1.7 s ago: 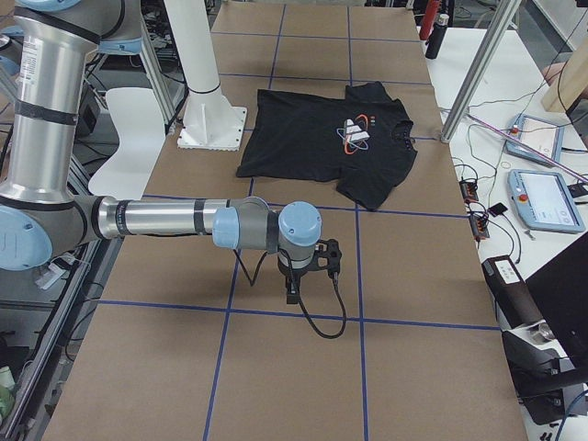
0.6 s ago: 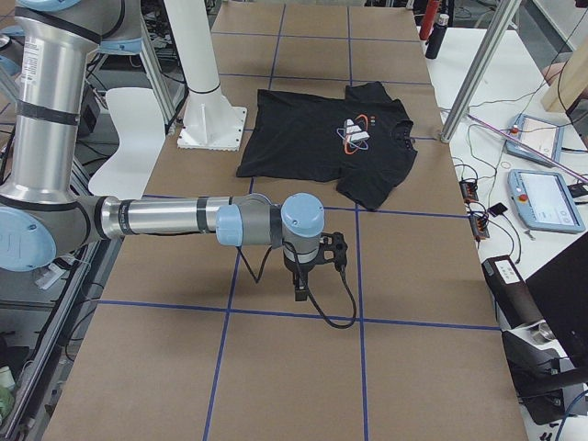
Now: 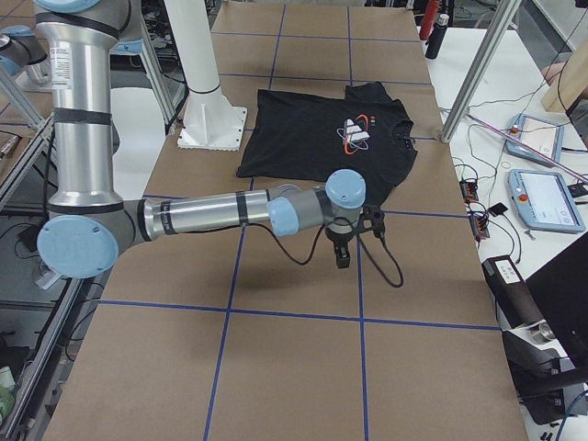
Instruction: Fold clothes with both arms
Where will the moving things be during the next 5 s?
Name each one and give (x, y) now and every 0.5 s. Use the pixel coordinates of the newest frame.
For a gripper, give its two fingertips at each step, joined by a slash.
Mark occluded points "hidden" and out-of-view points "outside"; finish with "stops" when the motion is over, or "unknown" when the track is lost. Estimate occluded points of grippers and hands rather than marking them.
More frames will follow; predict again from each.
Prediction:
robot's right gripper: (334, 233)/(340, 262) (372, 194)/(375, 218) (377, 182)/(376, 204) (375, 187)/(374, 207) (373, 193)/(372, 211) (374, 199)/(374, 215) (374, 205)/(374, 213) (376, 198)/(376, 198) (370, 162)/(370, 162) (371, 140)/(371, 140) (371, 138)/(371, 139)

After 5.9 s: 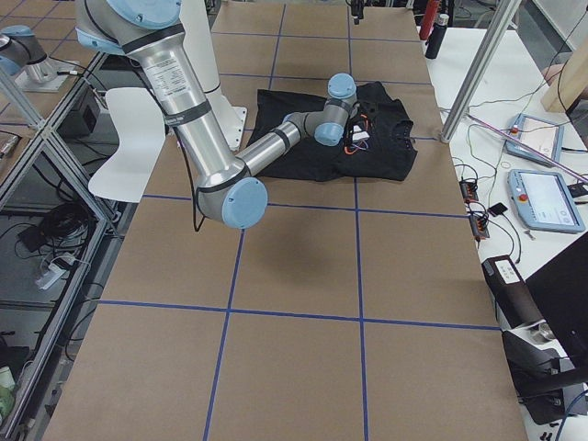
robot's left gripper: (359, 18)/(355, 23) (371, 47)/(366, 52) (376, 67)/(372, 71) (377, 77)/(375, 80) (378, 82)/(377, 84) (378, 82)/(377, 84) (377, 79)/(377, 79) (373, 83)/(373, 83) (377, 98)/(377, 98) (380, 104)/(380, 105) (378, 109)/(378, 109)
robot's right gripper: (353, 122)/(351, 143) (342, 126)/(339, 148) (339, 128)/(336, 149) stops

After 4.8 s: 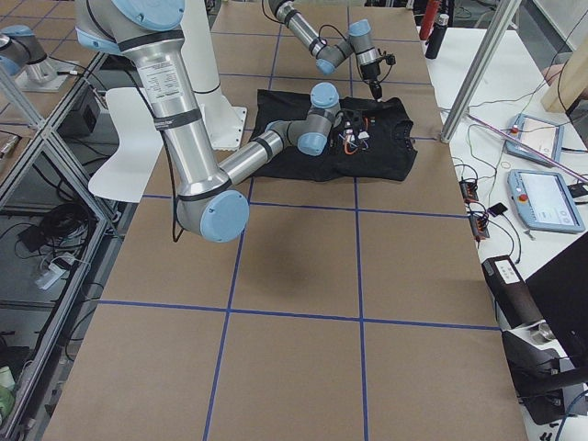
robot's left gripper: (380, 107)/(380, 107) (376, 110)/(376, 110) (357, 92)/(358, 92) (342, 79)/(343, 77) (341, 79)/(342, 77) (341, 79)/(342, 78) (341, 79)/(343, 78) (341, 79)/(343, 78) (341, 79)/(344, 78) (331, 74)/(337, 73) (292, 74)/(298, 77)
robot's right gripper: (337, 131)/(335, 152) (337, 130)/(335, 151) (334, 129)/(325, 148) (300, 136)/(286, 151) (261, 156)/(246, 170) (250, 165)/(235, 178) (245, 168)/(233, 178) (242, 171)/(235, 177) (237, 170)/(237, 170) (234, 166)/(234, 166) (232, 164)/(232, 164)

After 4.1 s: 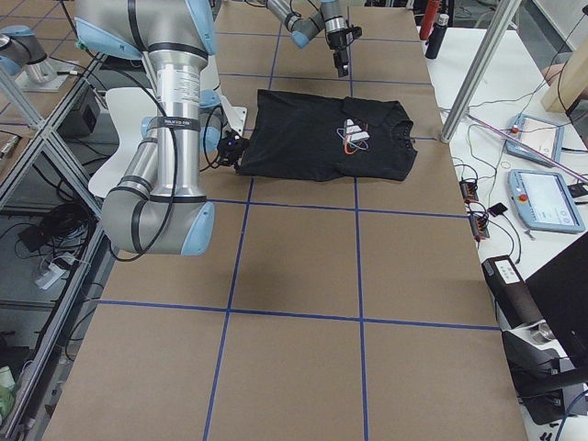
black printed T-shirt: (329, 138) (328, 138) (326, 139) (326, 139) (326, 139) (326, 139) (326, 139) (323, 138) (316, 137) (309, 136) (309, 135)
robot's left gripper: (341, 78)/(345, 77) (324, 73)/(330, 73) (283, 77)/(289, 81) (258, 86)/(263, 92) (254, 89)/(259, 94) (254, 90)/(258, 96) (255, 93)/(258, 97) (258, 91)/(258, 92) (252, 81)/(252, 81) (234, 74)/(235, 74) (238, 67)/(238, 67)
robot's right gripper: (237, 169)/(237, 169) (233, 165)/(233, 166) (232, 164)/(232, 164) (232, 165)/(232, 165) (232, 165)/(232, 165) (232, 165)/(232, 166) (232, 165)/(232, 166) (232, 165)/(232, 165) (231, 165)/(231, 165) (223, 162)/(223, 162) (221, 160)/(221, 160)

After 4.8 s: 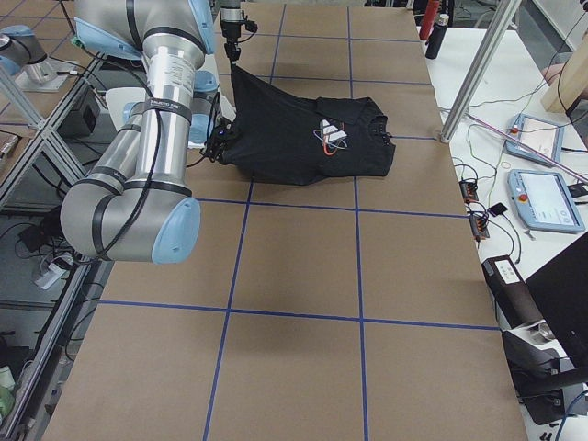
black printed T-shirt: (305, 135) (316, 135) (326, 136) (334, 136) (339, 136) (342, 134) (345, 134) (348, 133) (351, 131) stops
robot's left gripper: (234, 71)/(234, 71) (250, 60)/(251, 60) (283, 59)/(283, 59) (315, 63)/(316, 63) (338, 70)/(338, 70) (354, 82)/(354, 82) (360, 85)/(360, 85) (363, 85)/(363, 85) (366, 82)/(366, 82) (367, 79)/(368, 79) (366, 78)/(371, 79)
robot's right gripper: (220, 161)/(220, 161) (229, 154)/(229, 154) (262, 148)/(262, 148) (306, 149)/(306, 149) (335, 153)/(335, 153) (354, 163)/(354, 163) (367, 170)/(367, 170) (378, 161)/(378, 161) (383, 160)/(383, 160) (384, 160)/(384, 160) (392, 147)/(385, 155)

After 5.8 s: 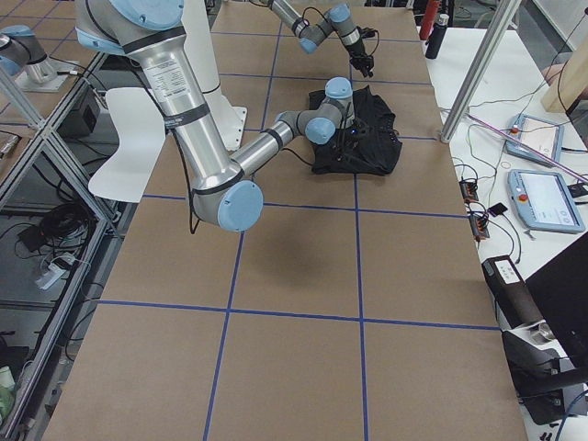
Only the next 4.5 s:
robot's right gripper: (355, 147)/(343, 161) (339, 154)/(325, 166) (320, 157)/(307, 169) (314, 161)/(302, 172) (311, 165)/(305, 171) (317, 163)/(317, 163) (309, 157)/(309, 157) (277, 145)/(277, 145) (291, 150)/(291, 150) (320, 159)/(315, 163)

